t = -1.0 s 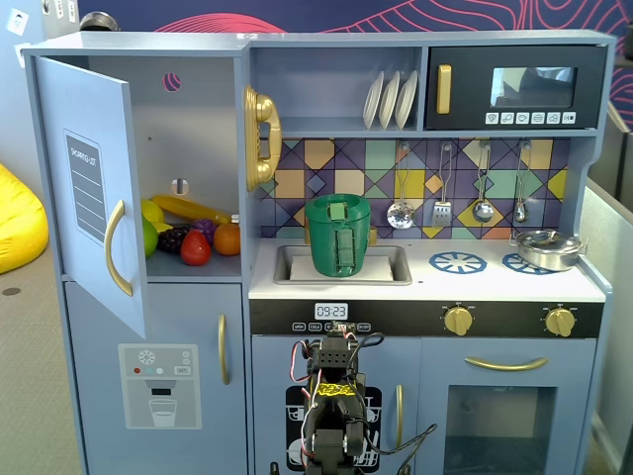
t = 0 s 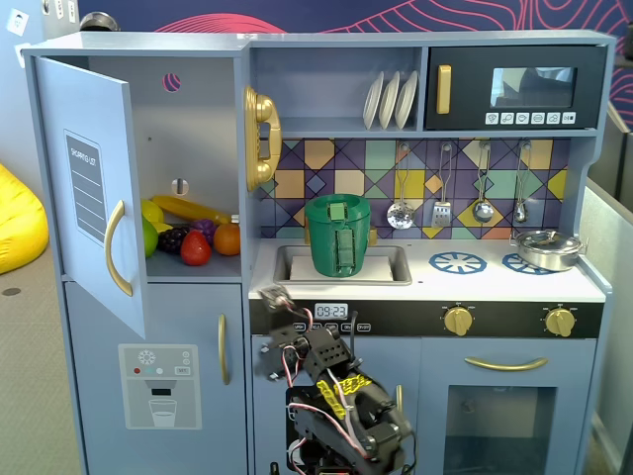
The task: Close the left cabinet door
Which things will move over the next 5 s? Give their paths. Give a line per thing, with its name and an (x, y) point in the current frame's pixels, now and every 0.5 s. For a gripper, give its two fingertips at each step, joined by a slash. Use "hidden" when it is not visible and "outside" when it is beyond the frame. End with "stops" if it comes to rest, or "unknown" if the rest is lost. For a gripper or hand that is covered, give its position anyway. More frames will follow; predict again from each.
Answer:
blue cabinet door with shopping list: (93, 186) (93, 186) (93, 186) (97, 185) (101, 184) (114, 179) (129, 173) (143, 166) stops
black robot gripper: (262, 349)/(270, 376) (182, 338)/(185, 361) (101, 328)/(100, 345) (85, 318)/(82, 335) (69, 308)/(65, 326) (111, 294)/(107, 311) (168, 280)/(165, 296) (226, 265)/(223, 281) (313, 318)/(313, 337) (333, 354)/(333, 374) (333, 354)/(333, 374)

